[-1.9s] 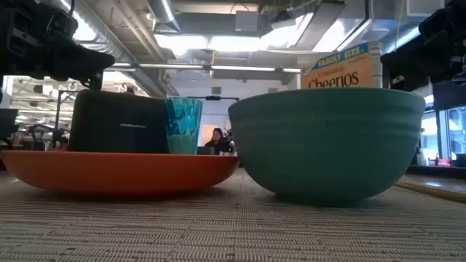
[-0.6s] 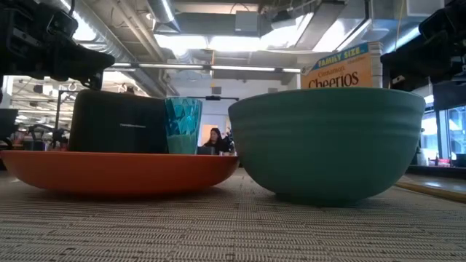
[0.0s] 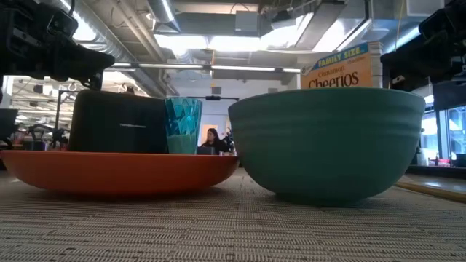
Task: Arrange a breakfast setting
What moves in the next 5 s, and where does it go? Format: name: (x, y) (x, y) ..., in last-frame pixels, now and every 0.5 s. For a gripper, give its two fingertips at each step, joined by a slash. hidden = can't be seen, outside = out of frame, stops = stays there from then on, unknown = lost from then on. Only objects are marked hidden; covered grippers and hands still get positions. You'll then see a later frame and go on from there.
orange Cheerios cereal box: (343, 111) (343, 111) (343, 111) (343, 111) (343, 111) (343, 111) (343, 111) (344, 111) (327, 59) (297, 21) (265, 9)
robot's left gripper: (113, 61)/(113, 61) (113, 61)/(113, 61) (126, 73)/(126, 73) (127, 36)/(127, 36) (121, 3)/(121, 3) outside (165, 11)/(170, 2) (183, 24)/(188, 15) (185, 23)/(190, 10) (218, 10)/outside (221, 21)/(230, 5)
robot's right gripper: (385, 65)/(385, 65) (381, 14)/(381, 14) (390, 0)/(390, 0) (382, 13)/(382, 13) outside (369, 53)/(386, 64) (368, 75)/(389, 84) (356, 92)/(367, 96) (347, 47)/(347, 48) outside outside

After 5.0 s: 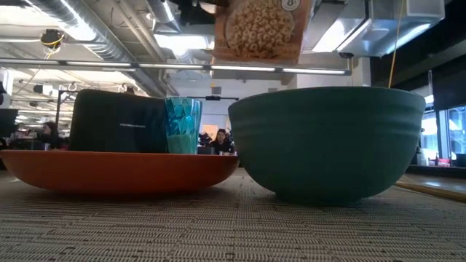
orange Cheerios cereal box: (265, 9) (255, 0) (251, 0) (208, 4) (153, 18) (192, 35) (208, 42) (226, 42) (231, 42) (233, 43) (239, 42)
robot's left gripper: (221, 21)/(230, 5) (231, 13)/outside (229, 6)/outside (176, 6)/(172, 2) (123, 16)/(111, 12) (158, 22)/(146, 25) (182, 26)/(170, 29) (194, 23)/(182, 27) (200, 16)/(189, 22) (209, 10)/(197, 18) (216, 5)/(204, 13)
robot's right gripper: outside outside outside outside outside (315, 16)/(326, 29) (321, 9)/(330, 24) (330, 2)/(338, 19) outside/(336, 18) stops

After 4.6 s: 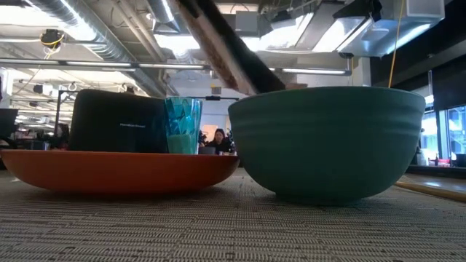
orange Cheerios cereal box: (233, 44) (240, 42) (247, 40) (250, 39) (251, 38) (250, 38) (250, 39) (252, 37) (255, 35) (258, 33) (262, 25)
robot's left gripper: (209, 10)/(198, 17) (216, 4)/(205, 13) (220, 2)/(209, 10) (221, 1)/(210, 9) (221, 2)/(210, 10) (217, 11)/(206, 19) (219, 11)/(208, 19) (218, 15)/(208, 22) (216, 18)/(205, 25) (214, 25)/(202, 30) (208, 30)/(197, 32)

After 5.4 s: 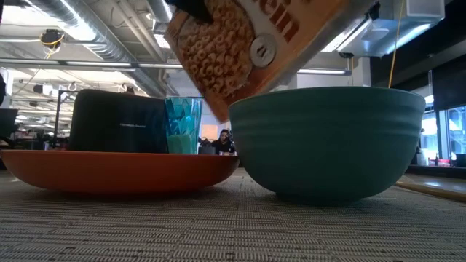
orange Cheerios cereal box: (266, 18) (268, 7) (268, 0) (266, 0) (267, 0) (269, 0) (286, 24) (328, 84) (346, 109) (349, 111) (349, 111)
robot's left gripper: (221, 19)/(210, 19) outside outside outside outside outside (221, 11)/outside outside (213, 5)/outside (205, 15)/outside (193, 27)/(201, 14)
robot's right gripper: outside/(334, 14) outside outside outside outside outside outside (343, 58)/(343, 58) (356, 70)/(358, 71) (354, 53)/(364, 57) (359, 15)/(369, 23)

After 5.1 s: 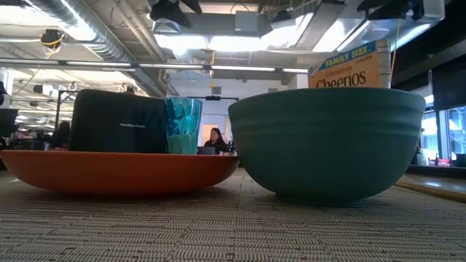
slice of toast: (130, 108) (130, 108) (130, 108) (130, 108) (131, 105) (131, 101) (132, 98) (148, 63) (169, 22) (167, 31) (141, 90)
robot's left gripper: (192, 27)/(200, 14) (161, 42)/(169, 34) (142, 52)/(148, 48) (127, 83)/(133, 81) (120, 97)/(126, 97) (122, 99)/(124, 99) (128, 88)/(128, 88) (141, 52)/(142, 52) (160, 6)/(160, 6) (155, 14)/(154, 13) (125, 66)/(123, 65)
robot's right gripper: (359, 11)/(369, 19) outside outside outside outside stops

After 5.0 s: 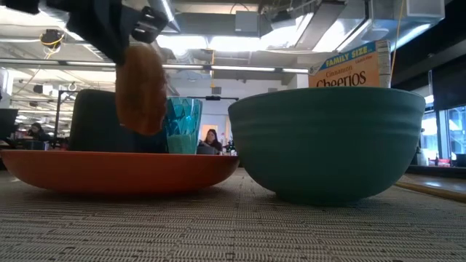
robot's left gripper: (125, 66)/(123, 65) (123, 85)/(118, 85) (136, 78)/(118, 77) (183, 65)/(180, 63) (224, 29)/(228, 23) (223, 34)/(226, 28) (223, 35)/(226, 30) (221, 38)/(224, 33) (221, 38)/(224, 33) (223, 35)/(225, 30) (225, 30)/(226, 22)
robot's right gripper: outside outside outside outside outside/(432, 2) outside outside outside outside outside outside

